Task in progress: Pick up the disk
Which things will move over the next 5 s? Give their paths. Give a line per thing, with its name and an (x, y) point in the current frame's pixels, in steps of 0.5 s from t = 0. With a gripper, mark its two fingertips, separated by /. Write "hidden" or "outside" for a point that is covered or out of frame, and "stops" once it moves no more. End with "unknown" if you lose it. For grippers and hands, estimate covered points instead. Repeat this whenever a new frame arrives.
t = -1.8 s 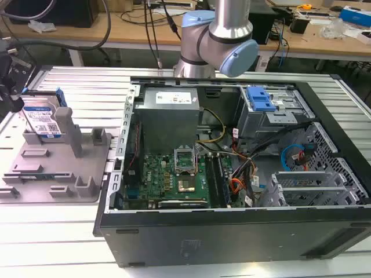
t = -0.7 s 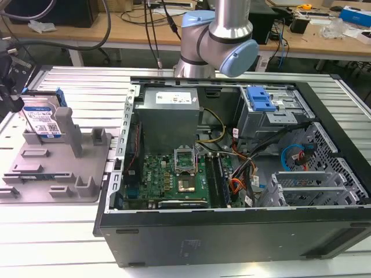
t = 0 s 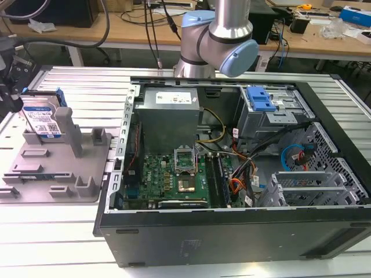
robot gripper: (17, 110)/(11, 97) (17, 110)/(5, 100) (19, 110)/(1, 103) (25, 108)/(1, 105) (29, 106)/(1, 108) (28, 104)/(0, 111) (28, 104)/(0, 114) (26, 104)/(0, 116) (25, 104)/(2, 119) (24, 104)/(4, 120) (23, 104)/(5, 121)

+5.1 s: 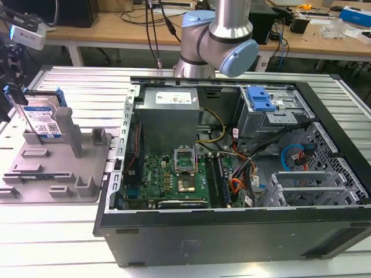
robot gripper: (23, 104)/(5, 121) (23, 104)/(6, 121) (23, 101)/(7, 118) (21, 97)/(9, 113) (21, 90)/(10, 105) (21, 85)/(11, 100) (21, 81)/(12, 94) (18, 79)/(9, 93) (17, 79)/(8, 93) (19, 79)/(10, 93) (21, 81)/(12, 95)

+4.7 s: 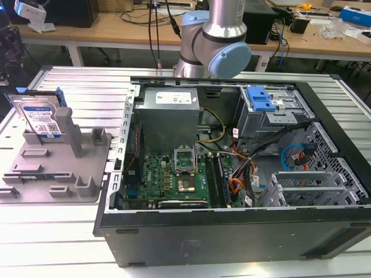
robot gripper: (20, 79)/(10, 93) (22, 82)/(13, 96) (24, 86)/(15, 99) (26, 89)/(17, 103) (27, 92)/(19, 106) (28, 94)/(19, 107) (28, 94)/(20, 108) stops

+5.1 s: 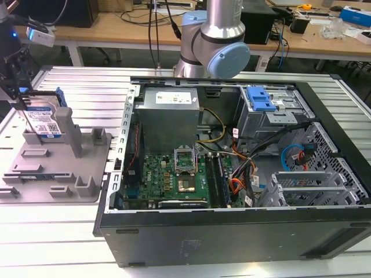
robot gripper: (30, 97)/(21, 110) (30, 97)/(22, 111) (30, 98)/(22, 111) (30, 98)/(22, 111) (30, 98)/(22, 111) (30, 98)/(22, 111) (30, 98)/(22, 111) (30, 98)/(22, 111) (30, 98)/(22, 111) (28, 102)/(23, 110) (27, 104)/(24, 110)

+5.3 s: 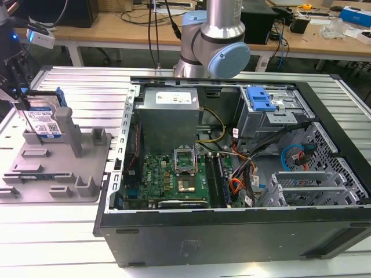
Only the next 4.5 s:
hard disk in blue caddy: (42, 116) (42, 116) (40, 112) (36, 102) (32, 91) (24, 75) (16, 59) (8, 41) (4, 31) (4, 31)
robot gripper: (27, 104)/(24, 110) (27, 104)/(24, 110) (25, 99)/(21, 105) (19, 87)/(15, 93) (13, 75)/(9, 81) (8, 57)/(5, 62) (2, 39)/(2, 43) (0, 17)/(0, 22) (0, 7)/(0, 12) (0, 7)/(0, 11)

